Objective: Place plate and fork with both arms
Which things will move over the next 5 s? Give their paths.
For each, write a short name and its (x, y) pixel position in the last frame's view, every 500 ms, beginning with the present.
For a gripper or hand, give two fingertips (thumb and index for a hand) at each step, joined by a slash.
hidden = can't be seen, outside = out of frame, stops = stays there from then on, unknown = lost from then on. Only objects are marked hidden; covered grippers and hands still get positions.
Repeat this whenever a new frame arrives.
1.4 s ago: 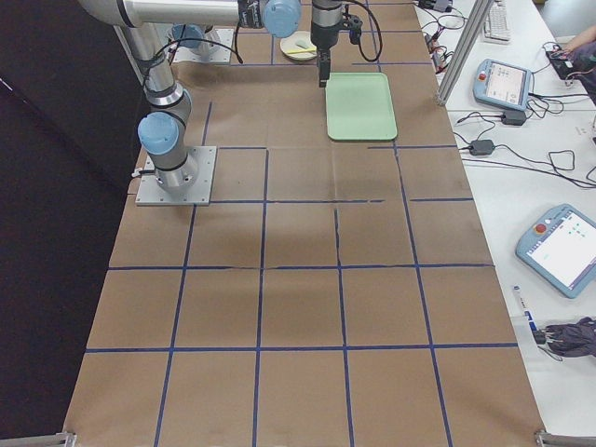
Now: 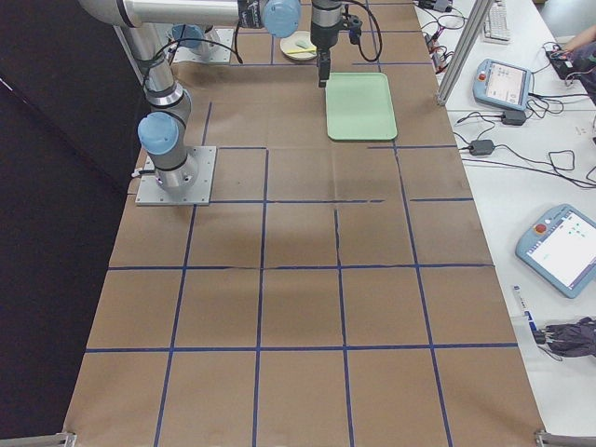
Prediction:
round white plate: (301, 46) (301, 46) (301, 46) (301, 46) (301, 46) (301, 46) (301, 46) (301, 46) (303, 46) (308, 46) (316, 48)
yellow plastic fork: (303, 50) (303, 50) (303, 50) (303, 50) (303, 50) (303, 50) (303, 50) (303, 50) (306, 51) (311, 51) (318, 53)
pale green spoon: (306, 46) (306, 46) (306, 46) (306, 46) (306, 46) (306, 46) (306, 46) (306, 46) (309, 46) (314, 46) (321, 48)
robot's left gripper: outside outside outside/(302, 5) (305, 11)/(301, 20) (302, 22)/(301, 29) (303, 28)/(302, 34) (304, 30)/(304, 36) (304, 33)/(304, 36) (304, 34)/(304, 34) (308, 33)/(308, 34) (312, 35)/(312, 35)

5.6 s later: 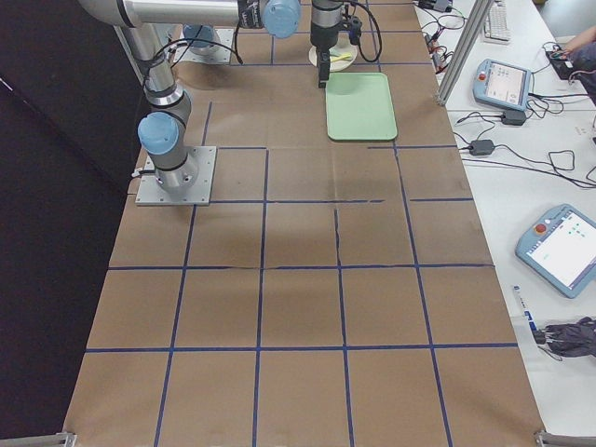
round white plate: (332, 55) (345, 69) (358, 83) (366, 94) (361, 96) stops
yellow plastic fork: (334, 60) (347, 74) (359, 89) (367, 101) (361, 102) stops
pale green spoon: (338, 55) (351, 69) (363, 84) (371, 95) (365, 96) stops
robot's left gripper: (330, 41)/(330, 41) (351, 62)/(351, 62) (365, 76)/(365, 77) (364, 79)/(364, 80) (357, 80)/(357, 81) (357, 78)/(358, 80) (354, 46)/(355, 54) outside/(328, 4) outside outside outside
robot's right gripper: (320, 68)/(322, 87) (320, 68)/(322, 87) (320, 68)/(322, 87) (320, 68)/(322, 87) (320, 68)/(322, 87) (320, 68)/(322, 87) (320, 68)/(322, 87) (322, 67)/(324, 86) (330, 70)/(332, 89) (347, 67)/(350, 85) (365, 58)/(368, 74)

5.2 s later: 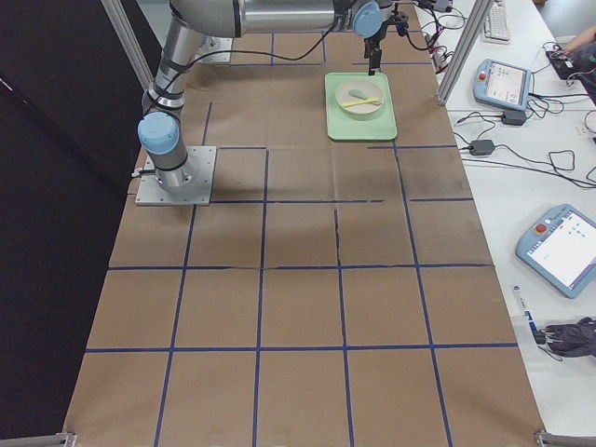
robot's right gripper: (367, 59)/(371, 75) (367, 70)/(370, 86) (366, 85)/(369, 99) (362, 96)/(364, 108) (362, 98)/(363, 106) (360, 99)/(362, 107) (357, 100)/(359, 108) (358, 102)/(359, 109) (359, 104)/(359, 106) (360, 103)/(360, 105) (361, 100)/(361, 102)

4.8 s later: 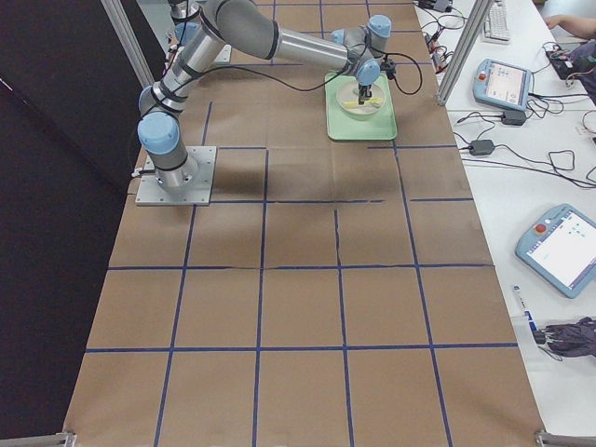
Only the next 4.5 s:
yellow plastic fork: (363, 102) (365, 105) (367, 108) (368, 112) (367, 122) (365, 129) stops
person's hand: (549, 28)/(544, 22) (546, 22)/(541, 17) (542, 16)/(538, 11) (540, 13)/(536, 8) (545, 21)/(540, 16) (558, 24)/(553, 18) (583, 22)/(578, 16) (586, 31)/(581, 28) (587, 35)/(583, 33) (588, 37)/(584, 35)
robot's right gripper: (360, 102)/(361, 104) (362, 92)/(362, 94) (363, 96)/(363, 98) (365, 115)/(365, 116) (362, 127)/(362, 128) (362, 127)/(362, 128) (361, 125)/(361, 130) (364, 110)/(365, 126) (359, 90)/(361, 107) (338, 78)/(339, 96)

